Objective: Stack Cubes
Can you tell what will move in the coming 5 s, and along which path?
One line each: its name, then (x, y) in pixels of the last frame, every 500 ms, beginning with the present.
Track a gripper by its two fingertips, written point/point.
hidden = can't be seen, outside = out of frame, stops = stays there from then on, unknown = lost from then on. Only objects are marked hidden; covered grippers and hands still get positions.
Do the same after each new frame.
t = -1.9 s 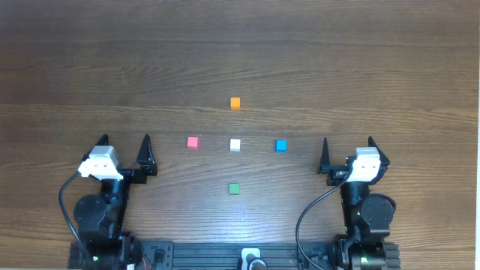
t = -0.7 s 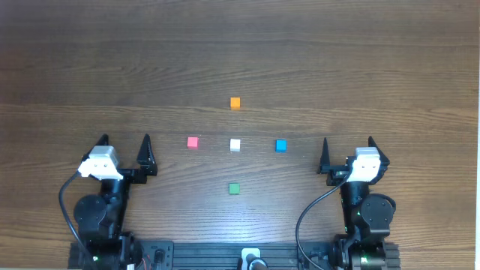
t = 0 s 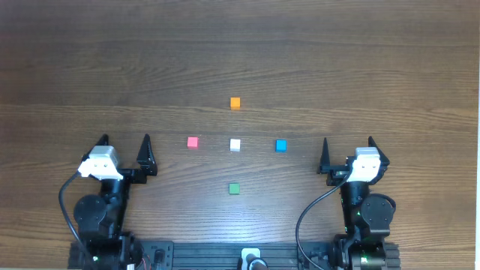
robot's left gripper: (110, 136)/(148, 135) (121, 133)/(158, 134) (167, 112)/(203, 111) (180, 133)/(213, 129) (183, 139)/(214, 138) (183, 139)/(211, 138) (188, 138)/(207, 138) (190, 139)/(205, 139) (192, 140)/(202, 140) (195, 139)/(201, 139) (227, 127)/(234, 127)

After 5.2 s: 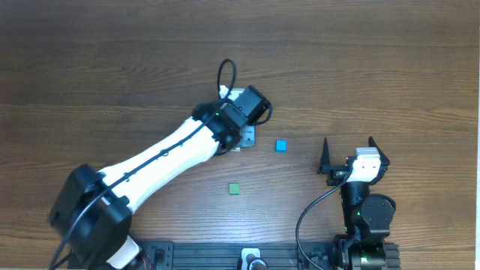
robot's left gripper: (236, 131)/(243, 131) (237, 137)/(244, 137) (236, 139)/(243, 139) (235, 140)/(242, 139) (234, 138)/(241, 138) (234, 138)/(241, 138) (234, 137)/(241, 137) (234, 138)/(241, 137) (226, 139)/(249, 137) (223, 124)/(257, 120) (222, 107)/(250, 103)

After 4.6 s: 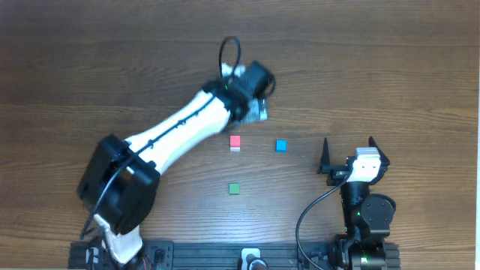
robot's left gripper: (225, 111)/(258, 106) (223, 107)/(249, 103) (231, 106)/(245, 104) (234, 105)/(244, 104) (235, 105)/(242, 103) (233, 105)/(240, 104) (238, 130)/(246, 129) (235, 135)/(242, 134) (235, 137)/(242, 136) stops

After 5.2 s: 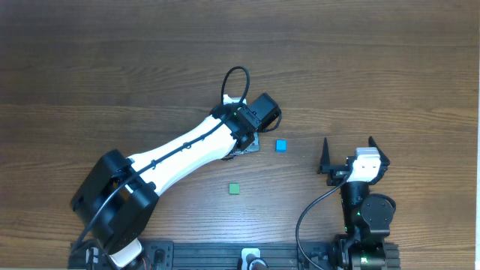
robot's left gripper: (234, 140)/(242, 139) (232, 139)/(247, 138) (225, 137)/(259, 131) (187, 69)/(221, 51) (110, 72)/(144, 54) (87, 115)/(128, 113) (109, 131)/(149, 133) (113, 135)/(152, 136) stops
robot's right gripper: (327, 140)/(368, 138) (327, 140)/(368, 138) (327, 140)/(368, 138) (327, 140)/(368, 138) (327, 140)/(368, 138) (327, 140)/(368, 138) (327, 140)/(368, 138) (327, 140)/(368, 138) (327, 140)/(368, 138) (324, 140)/(364, 137) (302, 140)/(333, 133)

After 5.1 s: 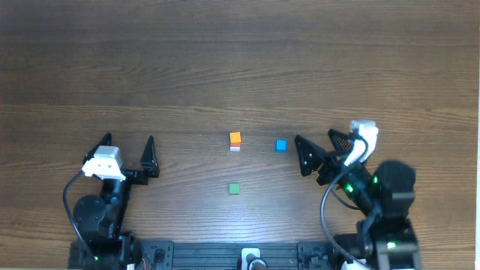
robot's right gripper: (297, 138)/(328, 132) (243, 171)/(275, 163) (229, 206)/(265, 197) (222, 195)/(258, 193) (219, 189)/(253, 191) (218, 187)/(250, 185) (221, 189)/(251, 186) (225, 189)/(245, 187) (227, 190)/(240, 189) (229, 190)/(238, 189) (231, 190)/(236, 190)

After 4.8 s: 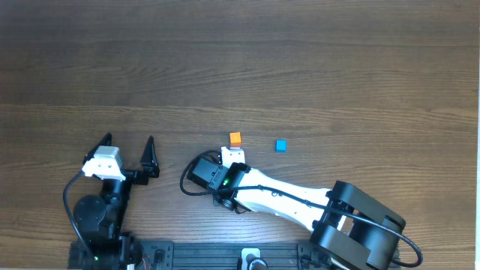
robot's right gripper: (231, 190)/(236, 190) (236, 190)/(240, 190) (232, 150)/(237, 150) (235, 141)/(240, 141) (236, 138)/(241, 137) (234, 136)/(239, 136) (233, 137)/(238, 136) (228, 137)/(243, 136) (217, 137)/(253, 135) (257, 124)/(297, 127) (270, 148)/(304, 151)

